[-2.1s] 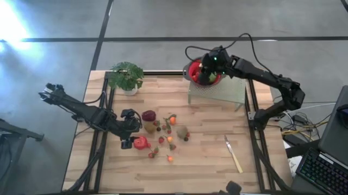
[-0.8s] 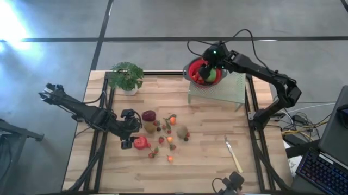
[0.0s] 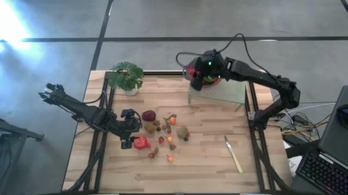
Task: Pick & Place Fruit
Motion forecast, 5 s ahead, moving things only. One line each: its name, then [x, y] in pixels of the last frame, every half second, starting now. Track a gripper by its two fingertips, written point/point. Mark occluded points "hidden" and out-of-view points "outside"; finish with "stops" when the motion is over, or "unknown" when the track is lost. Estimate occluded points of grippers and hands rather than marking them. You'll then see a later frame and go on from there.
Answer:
robot's right gripper: [190, 72]/[192, 68] [184, 97]/[185, 94] [187, 122]/[187, 121] [191, 133]/[191, 133] [190, 140]/[190, 137] [188, 145]/[188, 138] [185, 146]/[186, 138] [185, 144]/[185, 137] [185, 143]/[186, 138] [185, 143]/[186, 139] [186, 146]/[186, 142]

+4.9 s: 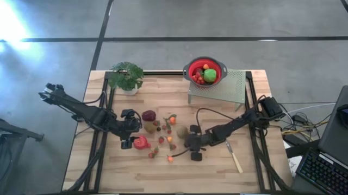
robot's right gripper: [185, 145]/[185, 142] [189, 133]/[189, 129] [194, 104]/[195, 100] [202, 75]/[203, 72] [200, 69]/[202, 66] [202, 68]/[204, 66] [202, 69]/[205, 65] [197, 72]/[199, 67] [189, 99]/[189, 96] [191, 118]/[191, 116] [192, 130]/[192, 130]

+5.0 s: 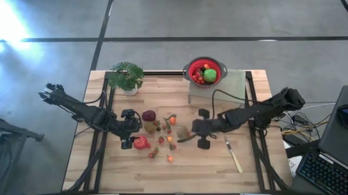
red strawberry: [188, 134] [188, 134] [188, 134] [188, 134] [188, 134] [188, 134] [190, 133] [191, 125] [194, 105] [198, 86] [202, 73]
robot's right gripper: [192, 130]/[192, 130] [192, 135]/[192, 132] [190, 138]/[191, 131] [187, 140]/[188, 132] [185, 137]/[187, 130] [185, 136]/[186, 132] [189, 134]/[189, 131] [188, 126]/[189, 122] [189, 107]/[190, 103] [196, 84]/[198, 80] [200, 71]/[202, 68]

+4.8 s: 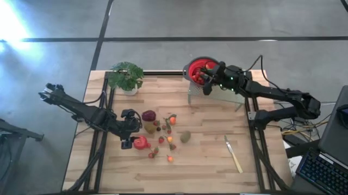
robot's right gripper: [199, 74]/[201, 71] [201, 66]/[203, 63] [203, 63]/[205, 61] [205, 65]/[208, 62] [203, 66]/[208, 61] [192, 91]/[193, 86] [189, 111]/[189, 104] [187, 122]/[183, 111] [190, 133]/[184, 123] [191, 138]/[184, 130] [189, 141]/[183, 132]

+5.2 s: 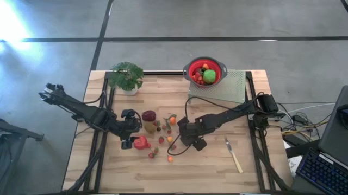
robot's right gripper: [188, 141]/[182, 133] [186, 142]/[181, 135] [185, 142]/[180, 135] [185, 140]/[180, 133] [185, 122]/[181, 115] [191, 89]/[189, 81] [198, 68]/[200, 60] [209, 63]/[212, 57] [210, 68]/[214, 62] [209, 66]/[215, 59] [212, 73]/[215, 67]

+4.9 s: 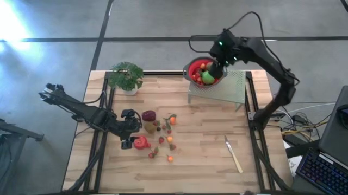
robot's left gripper: [140, 127]/[140, 137] [140, 127]/[140, 137] [140, 127]/[140, 137] [140, 127]/[140, 137] [140, 127]/[140, 137] [140, 127]/[140, 137] [144, 123]/[141, 134] [148, 126]/[149, 137] [151, 119]/[154, 129] [161, 113]/[164, 124] [170, 121]/[171, 132]
robot's right gripper: [212, 68]/[216, 61] [218, 94]/[218, 93] [227, 101]/[227, 101] [230, 103]/[230, 102] stops

